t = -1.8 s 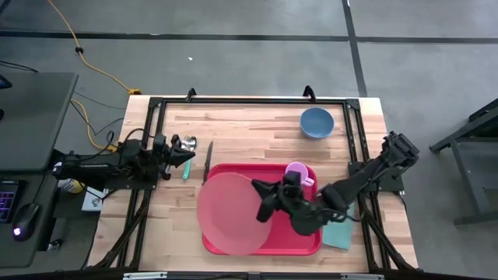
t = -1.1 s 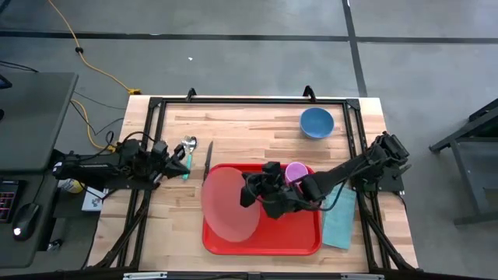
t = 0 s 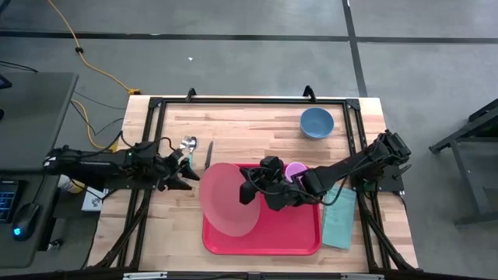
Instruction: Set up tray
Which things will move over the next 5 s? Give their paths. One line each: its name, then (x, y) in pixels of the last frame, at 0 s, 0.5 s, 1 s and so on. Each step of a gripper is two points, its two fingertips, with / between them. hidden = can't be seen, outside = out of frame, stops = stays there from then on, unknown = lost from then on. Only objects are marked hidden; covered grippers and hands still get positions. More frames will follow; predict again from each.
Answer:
pink plate: (230, 200) (227, 196) (225, 193) (225, 192) (228, 191) (233, 193) (249, 204) (264, 215) (274, 220) (277, 216) (278, 215)
robot's left gripper: (199, 180)/(191, 190) (206, 179)/(198, 188) (213, 181)/(206, 188) (212, 186)/(211, 186) (211, 186)/(211, 187) (220, 189)/(220, 190) (243, 215)/(242, 215) (259, 216)/(259, 216) (259, 214)/(259, 215) (263, 214)/(264, 214) (264, 211)/(266, 213)
robot's right gripper: (240, 168)/(240, 168) (238, 166)/(238, 166) (235, 160)/(235, 160) (234, 160)/(234, 160) (245, 147)/(251, 141) (285, 125)/(292, 118) (286, 125)/(293, 119) (287, 131)/(294, 124) stops

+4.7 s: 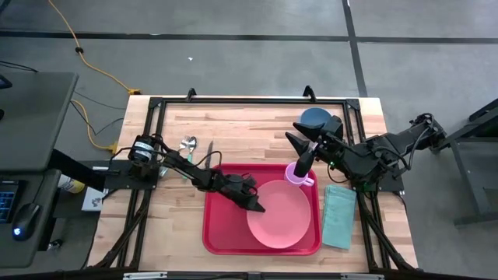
robot's left gripper: (264, 212)/(265, 212) (264, 212)/(266, 214) (260, 213)/(263, 215) (260, 213)/(265, 218) (260, 211)/(264, 220) (246, 203)/(250, 213) (242, 169)/(245, 181) (210, 135)/(213, 150) (174, 123)/(176, 139) (161, 119)/(163, 136) (163, 117)/(165, 133)
robot's right gripper: (286, 133)/(293, 125) (285, 134)/(292, 126) (285, 135)/(292, 127) (285, 135)/(292, 127) (285, 136)/(291, 127) (285, 136)/(291, 128) (287, 135)/(294, 127) (313, 123)/(319, 115) (334, 88)/(342, 84) (319, 84)/(327, 80) (317, 94)/(324, 88)

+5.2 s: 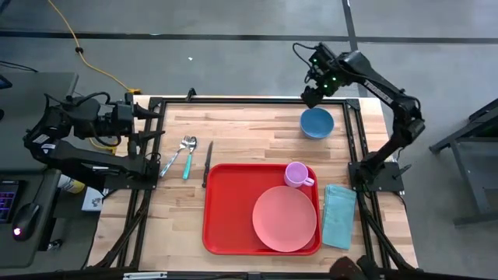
blue bowl: (317, 123) (317, 123) (317, 123) (317, 123) (317, 123) (317, 124) (316, 124) (316, 113) (311, 98) (296, 107) (288, 137)
robot's right gripper: (311, 100)/(318, 95) (303, 112)/(312, 108) (297, 130)/(306, 126) (298, 132)/(307, 129) (299, 134)/(306, 132) (301, 133)/(304, 132) (301, 131)/(301, 131) (300, 119)/(300, 119) (296, 101)/(296, 101) (284, 115)/(284, 115) (280, 149)/(280, 149)

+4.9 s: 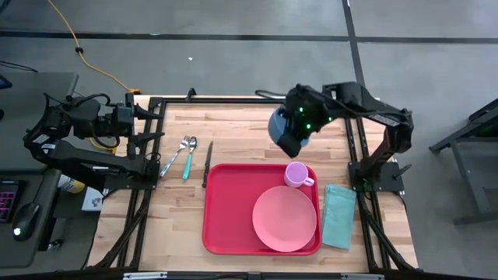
blue bowl: (289, 128) (286, 175) (293, 200) (294, 205) (292, 218) (291, 217) (289, 216) (287, 214) stops
robot's right gripper: (280, 142)/(280, 142) (275, 188)/(275, 188) (281, 215)/(281, 215) (282, 219)/(282, 219) (273, 231)/(273, 231) (272, 227)/(272, 227) (268, 222)/(268, 222) (269, 225)/(269, 225) (265, 220)/(268, 219) (262, 225)/(270, 220) (252, 213)/(261, 208)

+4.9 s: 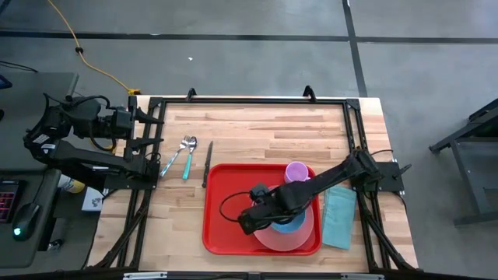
robot's right gripper: (254, 218)/(263, 213) (246, 187)/(254, 181) (259, 170)/(267, 163) (287, 172)/(295, 165) (307, 196)/(315, 189) (349, 242)/(359, 237) (343, 246)/(353, 242) (335, 247)/(345, 244) (332, 249)/(342, 246) (347, 237)/(348, 236) (332, 233)/(332, 233)

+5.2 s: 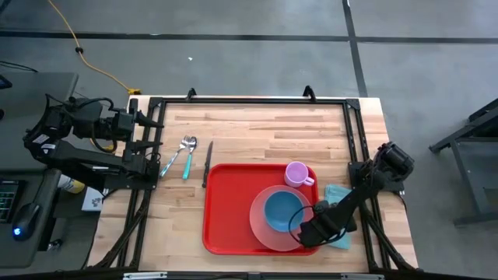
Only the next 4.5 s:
pink plate: (282, 218) (276, 216) (266, 214) stops
blue bowl: (284, 211) (275, 207) (265, 204) stops
red tray: (261, 209) (257, 208) (247, 204) stops
purple mug: (297, 175) (293, 173) (283, 171) stops
robot's left gripper: (164, 127)/(163, 144) (164, 127)/(163, 144) (164, 127)/(163, 144) (164, 127)/(163, 144) (164, 130)/(162, 147) (160, 129)/(158, 146) (154, 126)/(153, 143) stops
robot's right gripper: (328, 231)/(328, 231) (317, 227)/(317, 227) (305, 223)/(305, 223) (325, 214)/(325, 214) (354, 220)/(354, 220) (345, 203)/(345, 203) (325, 176)/(325, 176) (311, 137)/(311, 137) (331, 113)/(331, 113) (357, 94)/(357, 94)

